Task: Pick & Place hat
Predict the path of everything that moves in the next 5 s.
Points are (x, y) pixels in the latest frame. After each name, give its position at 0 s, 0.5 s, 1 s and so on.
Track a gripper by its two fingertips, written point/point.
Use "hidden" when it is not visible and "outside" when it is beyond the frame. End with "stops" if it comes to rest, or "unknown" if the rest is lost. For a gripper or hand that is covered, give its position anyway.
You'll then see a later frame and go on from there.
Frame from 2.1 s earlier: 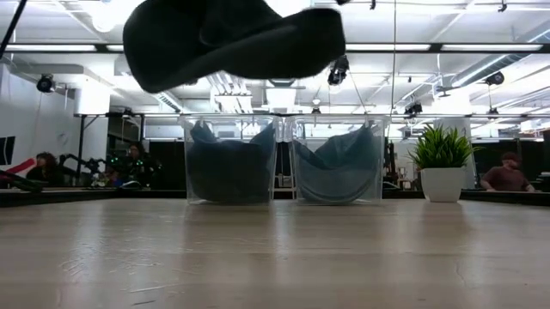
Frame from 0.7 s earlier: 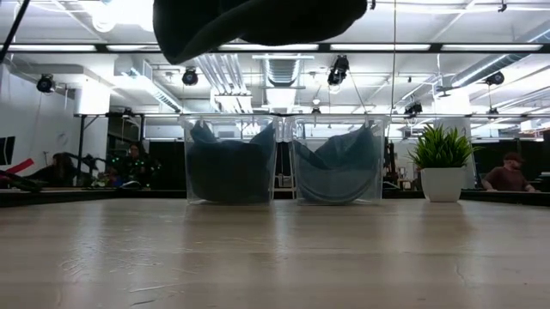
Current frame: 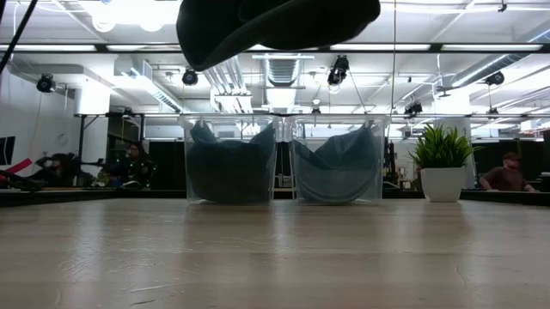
black baseball cap: (276, 10) (274, 17) (273, 31) (270, 31) (260, 3) (261, 1) (267, 6) (267, 10) (264, 6) (262, 7) (258, 9)
robot's left gripper: (240, 0)/outside (240, 0)/outside (238, 3)/(239, 1) outside outside (181, 15)/(187, 12) outside outside (169, 7)/outside (174, 13)/outside outside
robot's right gripper: outside outside outside (263, 4)/(263, 4) outside outside outside outside outside outside outside

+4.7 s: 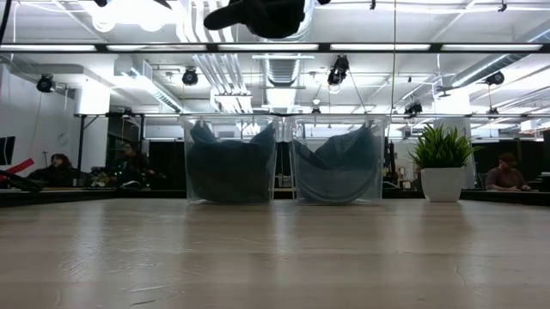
black baseball cap: (262, 9) (255, 9) (251, 5) (246, 1) (245, 0) (251, 0) (248, 17) (242, 38) (237, 58) (237, 82) (237, 117)
robot's left gripper: (174, 10)/outside outside (186, 6)/outside (189, 11)/outside (189, 11)/outside (194, 3)/outside outside outside (206, 21)/(206, 20) (219, 62)/(219, 62) (229, 99)/(229, 99)

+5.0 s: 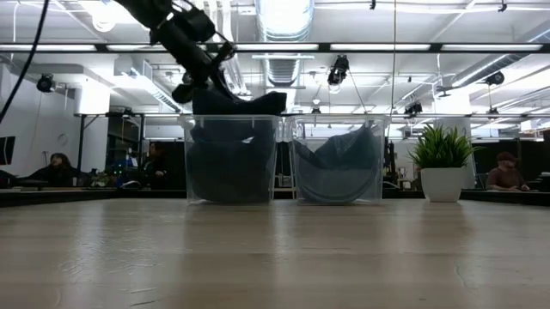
black baseball cap: (237, 117) (235, 129) (232, 131) (233, 130) (233, 130) (233, 130) (234, 133) (235, 134) stops
robot's left gripper: (229, 99)/(229, 99) (228, 116)/(228, 116) (226, 121)/(227, 119) (226, 121)/(229, 119) (229, 119)/(231, 117) (229, 119)/(232, 117) (226, 124)/(231, 120) (229, 110)/(237, 102) (243, 112)/(251, 106) (216, 147)/(226, 145) (238, 109)/(247, 108)

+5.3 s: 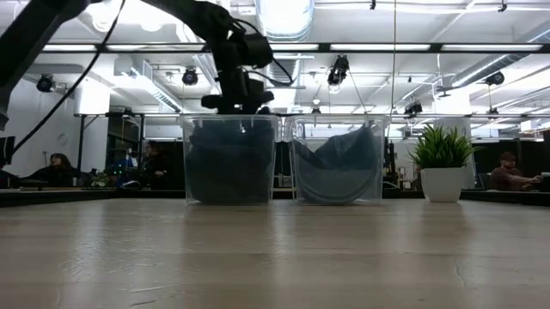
robot's left gripper: (236, 135)/(245, 135) (233, 151)/(241, 152) (232, 74)/(240, 71) (217, 5)/outside (175, 6)/outside (149, 35)/(136, 18) (141, 36)/(125, 21) (143, 56)/(129, 42) (143, 71)/(129, 56) stops
robot's right gripper: outside outside outside outside outside outside (481, 0)/(463, 16) (469, 45)/(452, 59) stops

